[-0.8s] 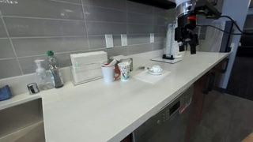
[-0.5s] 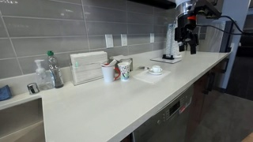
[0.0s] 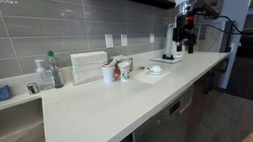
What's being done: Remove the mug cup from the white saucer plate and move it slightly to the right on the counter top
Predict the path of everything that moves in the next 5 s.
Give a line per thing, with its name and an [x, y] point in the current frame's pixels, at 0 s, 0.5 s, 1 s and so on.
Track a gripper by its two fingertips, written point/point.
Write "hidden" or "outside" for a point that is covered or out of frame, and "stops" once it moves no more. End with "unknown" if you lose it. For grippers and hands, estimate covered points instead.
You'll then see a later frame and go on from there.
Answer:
small white cup: [157, 69] [157, 69] [157, 69] [157, 69] [157, 69] [157, 69] [157, 69] [157, 69] [158, 66] [159, 60] [161, 59]
gripper: [191, 54]/[180, 52] [178, 55]/[169, 56] [173, 60]/[165, 62] [168, 65]/[160, 67] [166, 67]/[160, 69] [164, 70]/[161, 71] [163, 70]/[160, 71] [161, 71]/[160, 71] [161, 68]/[160, 68] [164, 62]/[163, 62] [165, 61]/[164, 61]

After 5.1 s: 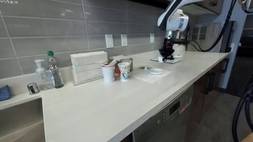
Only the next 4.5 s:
small white cup: [161, 59] [160, 59] [159, 61] [159, 62] stops
gripper: [165, 61]/[164, 61] [164, 61]/[163, 61] [163, 64]/[161, 64] [162, 66]/[161, 66] [162, 66]/[161, 67] [162, 66]/[160, 67] [164, 65]/[158, 67] [168, 64]/[160, 65] [170, 60]/[161, 61] [169, 57]/[160, 59]

